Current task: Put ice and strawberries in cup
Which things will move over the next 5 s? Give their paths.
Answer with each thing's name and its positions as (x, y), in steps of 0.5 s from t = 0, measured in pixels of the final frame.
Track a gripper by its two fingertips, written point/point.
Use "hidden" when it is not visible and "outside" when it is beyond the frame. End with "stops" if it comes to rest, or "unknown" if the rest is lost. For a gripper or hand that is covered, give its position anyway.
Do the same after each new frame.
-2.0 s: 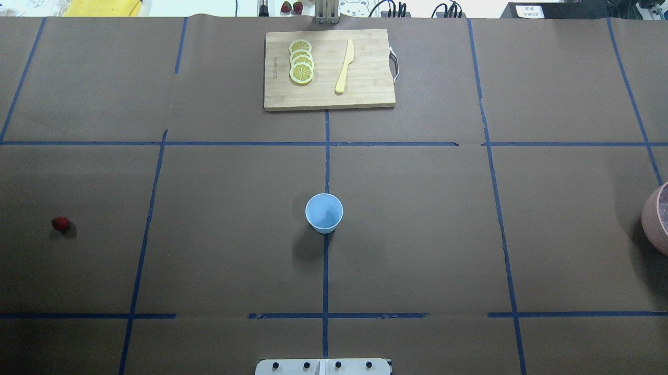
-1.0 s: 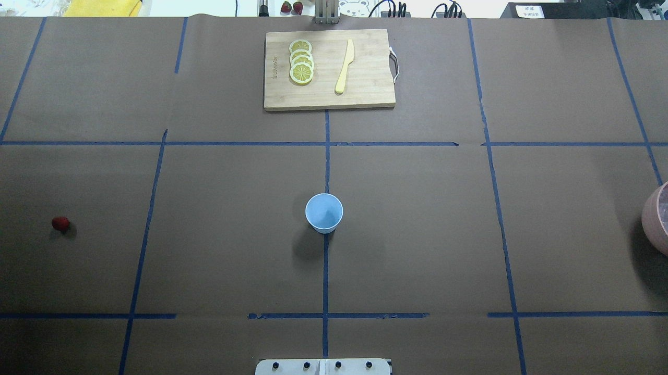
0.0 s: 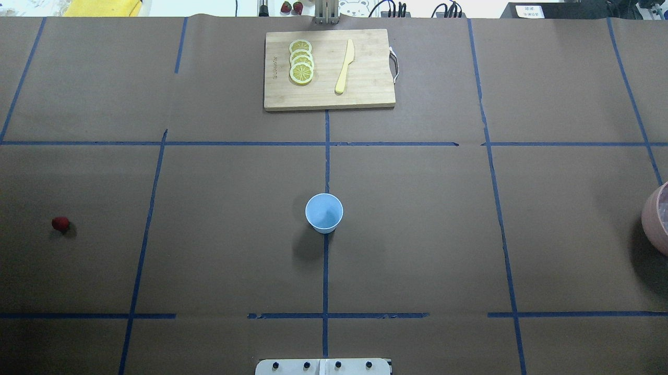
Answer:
robot's right gripper: outside outside outside outside outside outside outside (655, 120)/(666, 118) (527, 133)/(538, 132) (392, 180)/(404, 181) (323, 198)/(335, 200)

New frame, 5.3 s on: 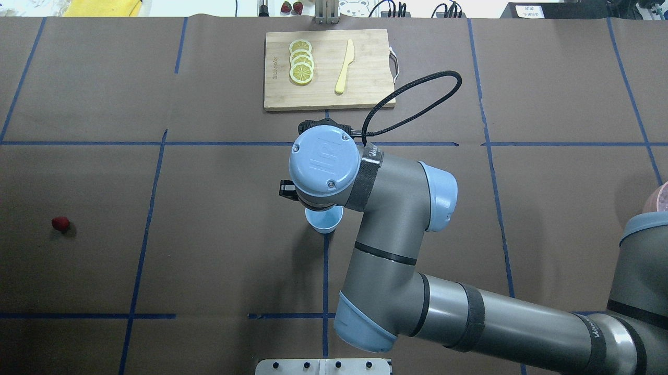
robot's right gripper: (311, 200)/(324, 201) (312, 200)/(325, 202) (299, 194)/(340, 199) (349, 160)/(392, 163) (475, 159)/(517, 151) (610, 167)/(647, 148) outside outside outside outside outside

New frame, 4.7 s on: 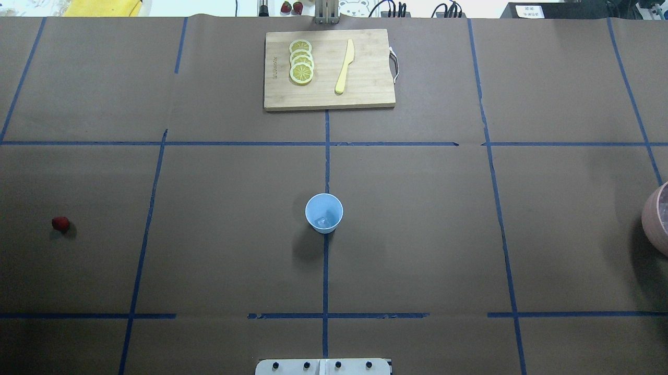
clear ice cube: hidden hidden hidden hidden hidden hidden hidden hidden (600, 164) (485, 176) (415, 191)
robot's right gripper: outside outside outside outside outside outside outside outside (592, 156)/(606, 156) (478, 172)/(493, 173) (376, 195)/(391, 197)

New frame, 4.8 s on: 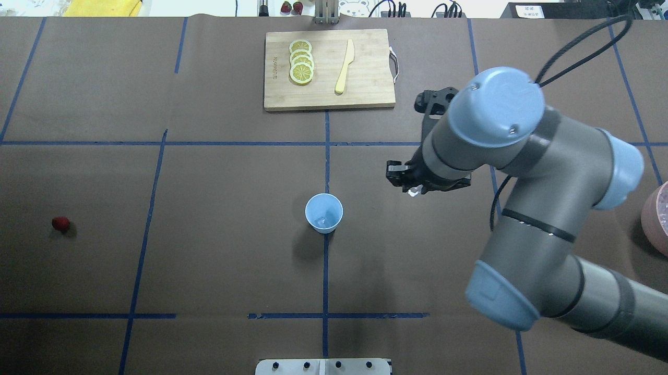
clear ice cube: (415, 191) hidden hidden hidden (326, 216) stops
robot's right gripper: (405, 188)/(420, 190) (338, 210)/(353, 212) (319, 213)/(332, 215) (317, 210)/(332, 212) (306, 204)/(343, 208) (320, 191)/(365, 195) (412, 174)/(458, 170) (540, 162)/(583, 149) outside outside outside

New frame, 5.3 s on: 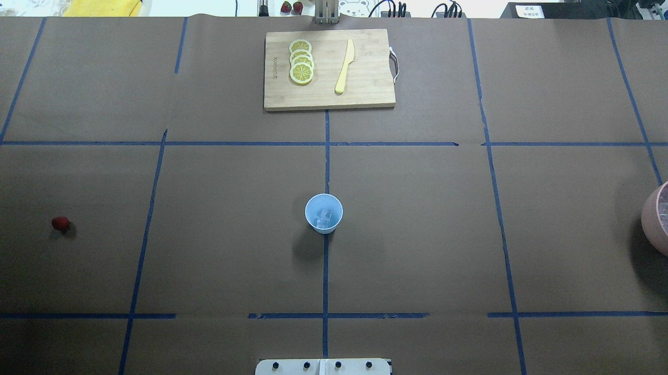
robot's right gripper: outside outside outside outside outside outside outside outside outside outside (660, 150)/outside

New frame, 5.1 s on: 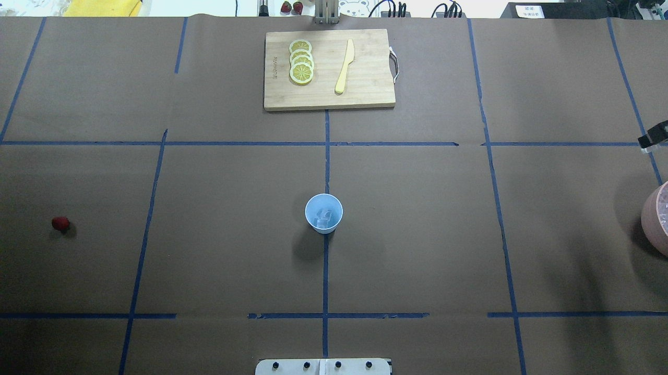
clear ice cube: (647, 148) (514, 153) (401, 174) (341, 193) (324, 205) (320, 215) (317, 220) stops
robot's right gripper: (638, 144)/(647, 141) (509, 148)/(519, 147) (395, 170)/(405, 170) (320, 188)/(331, 189) (317, 200)/(327, 201) (310, 203)/(330, 204) (301, 201)/(344, 204) (320, 180)/(363, 183) (407, 118)/(450, 116) (548, 99)/(588, 88) outside

